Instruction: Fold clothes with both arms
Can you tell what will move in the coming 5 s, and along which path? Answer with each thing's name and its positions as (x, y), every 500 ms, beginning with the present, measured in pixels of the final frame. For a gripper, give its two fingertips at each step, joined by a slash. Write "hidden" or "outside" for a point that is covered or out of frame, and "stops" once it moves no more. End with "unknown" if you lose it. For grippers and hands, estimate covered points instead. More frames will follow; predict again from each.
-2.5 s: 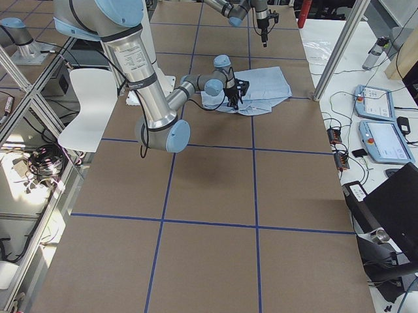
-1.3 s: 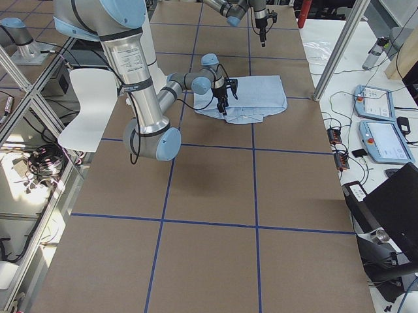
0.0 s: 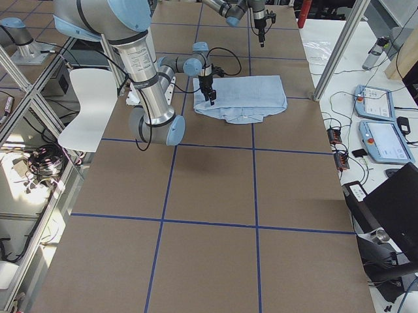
robot's left gripper: (263, 42)/(262, 47) (263, 42)/(262, 47) (263, 42)/(262, 47) (263, 42)/(262, 47) (263, 42)/(262, 47) (263, 42)/(262, 48) (263, 42)/(262, 47) (263, 42)/(262, 48) (263, 42)/(262, 48) (250, 54)/(250, 58) (223, 69)/(223, 73)
robot's right gripper: (207, 100)/(213, 105) (208, 103)/(210, 104) (205, 103)/(208, 104) (205, 103)/(208, 105) (204, 103)/(207, 105) (208, 103)/(208, 103) (209, 109)/(209, 109) (203, 114)/(204, 115) (203, 109)/(206, 115) (216, 100)/(219, 110) (220, 105)/(222, 117)

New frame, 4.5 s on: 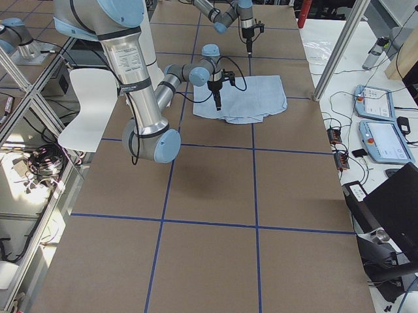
robot's left gripper: (251, 53)/(250, 58) (224, 69)/(223, 73) (208, 76)/(208, 81) (202, 79)/(203, 85) (199, 82)/(199, 86) (198, 81)/(198, 81) stops
robot's right gripper: (216, 100)/(218, 110) (220, 105)/(222, 117) (221, 106)/(222, 119) (221, 106)/(222, 119) (221, 107)/(222, 119) (221, 106)/(222, 118) (215, 103)/(210, 115) (203, 101)/(194, 110) (201, 102)/(190, 110) (201, 103)/(193, 109) (199, 104)/(196, 106)

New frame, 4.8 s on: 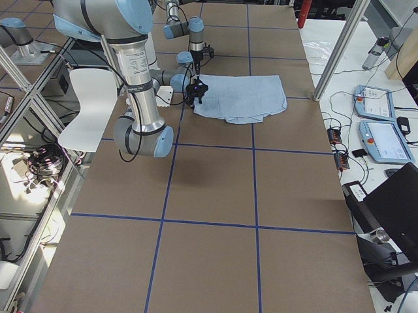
light blue shirt: (240, 98) (240, 98) (238, 97) (231, 96) (224, 95) (230, 97) (235, 98) (238, 98) (239, 98) stops
robot's left gripper: (198, 80)/(198, 80) (198, 80)/(198, 80) (196, 76)/(196, 76) (190, 63)/(190, 63) (198, 59)/(198, 59) (224, 58)/(224, 59) (245, 67)/(245, 67) (253, 76)/(253, 76) (254, 78)/(254, 78) (255, 75)/(255, 76) (252, 69)/(253, 75)
robot's right gripper: (201, 103)/(194, 108) (198, 104)/(198, 105) (195, 97)/(195, 97) (183, 82)/(182, 82) (197, 80)/(197, 80) (220, 81)/(220, 81) (243, 86)/(243, 86) (256, 96)/(256, 96) (257, 99)/(257, 99) (259, 91)/(256, 98) (259, 90)/(256, 102)

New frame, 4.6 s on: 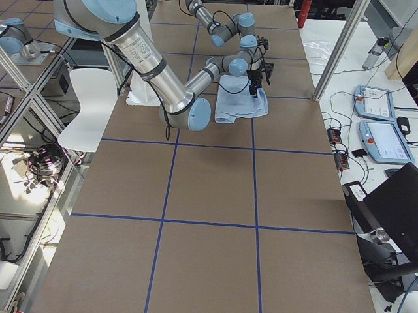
robot's left gripper: (254, 73)/(255, 76) (251, 69)/(252, 76) (254, 75)/(255, 83) (259, 78)/(260, 87) (264, 74)/(265, 83) (263, 59)/(262, 67) stops
robot's right gripper: (260, 89)/(256, 98) (259, 91)/(256, 103) (258, 93)/(255, 104) (258, 93)/(255, 105) (258, 95)/(255, 106) (261, 91)/(261, 103) (261, 93)/(263, 104) (260, 95)/(263, 104) (262, 97)/(265, 105) (262, 100)/(264, 105) (264, 104)/(264, 104)

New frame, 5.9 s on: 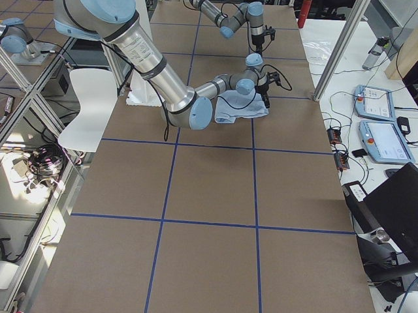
robot's left gripper: (260, 58)/(260, 65) (256, 50)/(254, 57) (249, 28)/(245, 35) (244, 6)/(239, 13) outside outside outside stops
robot's right gripper: (266, 102)/(268, 107) (269, 97)/(272, 108) (274, 114)/(280, 127) (264, 152)/(272, 168) (232, 187)/(235, 208) (218, 184)/(219, 205) (215, 184)/(216, 206) stops

